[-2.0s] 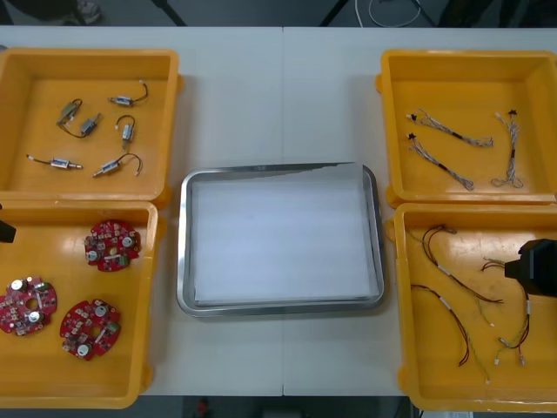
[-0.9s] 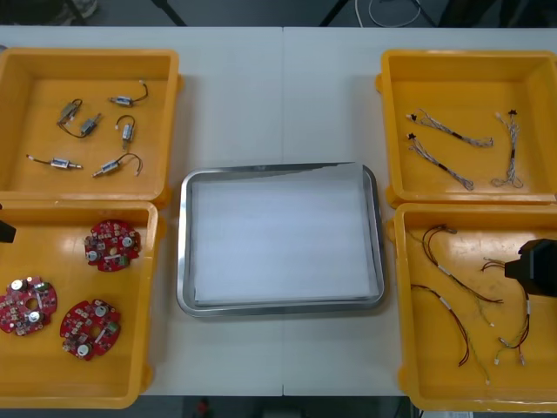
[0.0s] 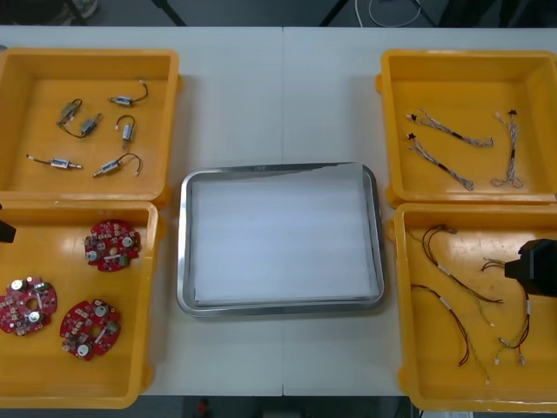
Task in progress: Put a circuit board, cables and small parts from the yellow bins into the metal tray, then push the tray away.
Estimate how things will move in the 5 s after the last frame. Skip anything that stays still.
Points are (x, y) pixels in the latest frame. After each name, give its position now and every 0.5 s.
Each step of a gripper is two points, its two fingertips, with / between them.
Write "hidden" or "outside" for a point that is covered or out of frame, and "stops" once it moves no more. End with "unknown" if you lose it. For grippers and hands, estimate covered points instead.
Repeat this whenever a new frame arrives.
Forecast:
red and black cable: (513, 309) (513, 309) (513, 309) (513, 309) (513, 309) (513, 309) (513, 309) (513, 309) (514, 309) (516, 308) (540, 303)
robot's left gripper: (13, 237)/outside (13, 237)/outside (13, 237)/outside (13, 237)/outside (10, 248)/outside (17, 262)/outside (12, 272)/outside (12, 279)/outside (25, 290)/outside (28, 288)/outside (35, 284)/(7, 283)
robot's right gripper: (505, 272)/(539, 277) (505, 272)/(539, 277) (505, 272)/(539, 277) (506, 272)/(541, 277) (519, 285)/(555, 290) (533, 293)/outside (535, 299)/outside (514, 310)/(544, 318) (510, 314)/(539, 321) (524, 319)/(524, 319) outside

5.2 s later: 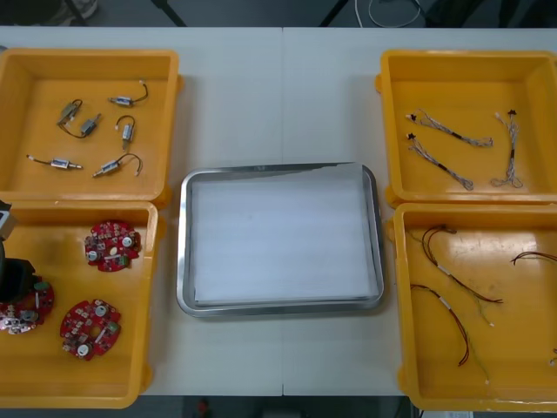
round red circuit board: (24, 305) (18, 303) (13, 282) (26, 264) (112, 259) (198, 254) (224, 260) (228, 268) (230, 274) stops
red and black cable: (553, 300) (541, 270) (521, 260) (505, 252) (504, 252) (504, 251) (504, 251) (504, 250) (503, 250) (490, 248) (429, 238)
robot's left gripper: (37, 281)/(11, 280) (29, 279)/(14, 279) (1, 268)/outside (37, 230)/(22, 226) (129, 220)/(113, 217) (213, 228)/(198, 225) (235, 240)/(221, 237) (234, 249)/(220, 246) (241, 253)/(215, 246) (235, 255)/(209, 246) (203, 210)/(172, 207)
robot's right gripper: outside outside (544, 260)/(545, 260) (523, 259)/(523, 258) (524, 257)/(524, 257) (524, 257)/(524, 257) (524, 257)/(524, 256) (524, 257)/(524, 256) (523, 255)/(523, 255) (512, 253)/(512, 253) (441, 239)/(442, 238)

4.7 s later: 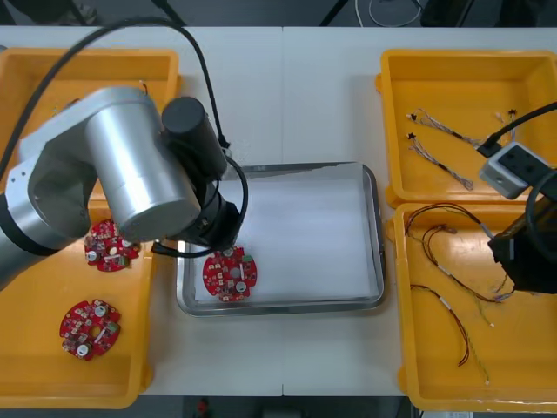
red and black cable: (474, 245) (399, 233) (352, 244) (323, 263) (318, 267) stops
small silver solenoid: hidden (57, 163) (57, 163) (57, 163) (57, 163) (57, 163) (57, 163) (58, 161) (59, 162) (60, 156) (62, 146)
robot's left gripper: (226, 238)/(197, 230) (189, 194)/(158, 192) (119, 161)/(86, 167) (93, 136)/(62, 147) (76, 125)/(48, 141) (67, 135)/(43, 153) (67, 146)/(46, 163) (72, 147)/(52, 164) (76, 158)/(55, 174) (71, 164)/(64, 169) (74, 149)/(66, 154)
robot's right gripper: (492, 247)/(492, 247) (413, 232)/(413, 231) (354, 221)/(354, 221) (329, 249)/(329, 249) (323, 259)/(323, 258) (318, 268)/(322, 240) (332, 247)/(340, 219) (339, 188)/(355, 160) (421, 136)/(446, 112) (494, 132)/(527, 116) (513, 150)/(545, 145)

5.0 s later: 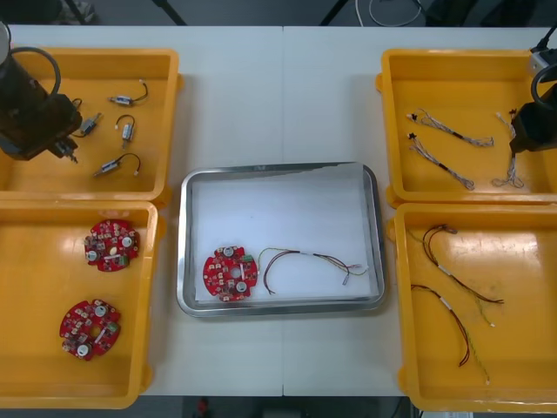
small silver solenoid: (62, 146) (77, 132) (131, 148) (193, 177) (218, 205) (225, 210) stops
grey twisted cable: (510, 150) (510, 150) (510, 150) (510, 150) (507, 148) (520, 146) (530, 134) (508, 106) (444, 114) (366, 151) (310, 188)
robot's left gripper: (74, 149)/(66, 154) (89, 133)/(79, 138) (133, 135)/(122, 137) (203, 179)/(194, 178) (227, 208)/(218, 207) (232, 211)/(210, 209) (230, 210)/(203, 207) (202, 168)/(171, 170) (145, 131)/(114, 139) (115, 105)/(86, 107) (98, 89)/(71, 93)
robot's right gripper: (513, 150)/(545, 145) (511, 132)/(542, 131) (504, 147)/(532, 150) (494, 160)/(520, 166) (503, 163)/(503, 163) (521, 155)/(521, 155) (535, 137)/(536, 137) (520, 109)/(520, 109) (442, 100)/(442, 100) (373, 150)/(374, 149) (310, 181)/(310, 181)

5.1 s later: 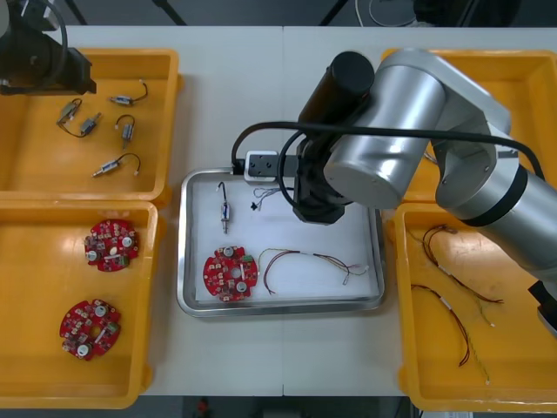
grey twisted cable: (300, 196) (297, 212) stops
small solenoid with yellowish side: (70, 111) (70, 111) (70, 111) hidden hidden hidden hidden hidden (71, 99) (104, 113) (136, 127)
robot's left gripper: (95, 90)/(68, 91) (79, 93)/(52, 93) (81, 100)/(56, 102) (91, 108)/(67, 109) (89, 104)/(65, 105) (91, 108)/(66, 108) (83, 111)/(72, 110) (81, 114)/(75, 114) (82, 99)/(75, 99) (84, 89)/(76, 87) (105, 93)/(96, 92)
robot's right gripper: (303, 192)/(303, 192) (307, 211)/(307, 210) (313, 226)/(313, 200) (338, 219)/(340, 191) (386, 159)/(402, 133) (439, 166)/(468, 153) (503, 183)/(537, 176) (525, 212)/outside (522, 234)/(555, 231) (516, 258)/(550, 257) (516, 262)/(550, 261)

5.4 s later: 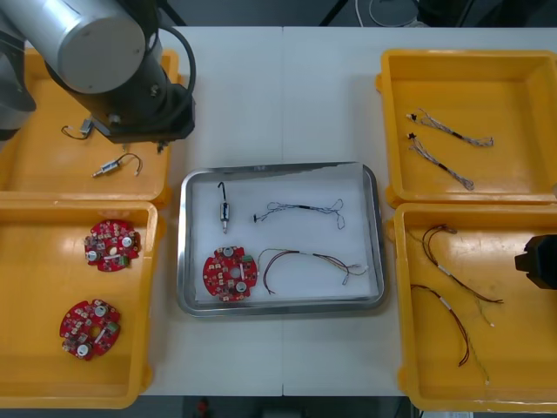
small solenoid with yellowish side: (162, 138) (204, 172) (231, 199) (235, 209) stops
robot's left gripper: (171, 138)/(161, 139) (218, 180)/(210, 180) (242, 204)/(234, 203) (248, 206)/(228, 206) (242, 199)/(212, 199) (192, 149)/(159, 157) (94, 159)/(62, 159) (31, 192)/outside outside outside (3, 232)/outside
robot's right gripper: (517, 264)/(551, 264) (519, 265)/(554, 264) (518, 264)/(554, 264) (518, 264)/(553, 264) (517, 264)/(552, 264) (485, 262)/(516, 253) (399, 240)/(422, 218) (336, 268)/(344, 236) (297, 294)/(295, 261) (294, 323)/(289, 292) (288, 320)/(283, 290)

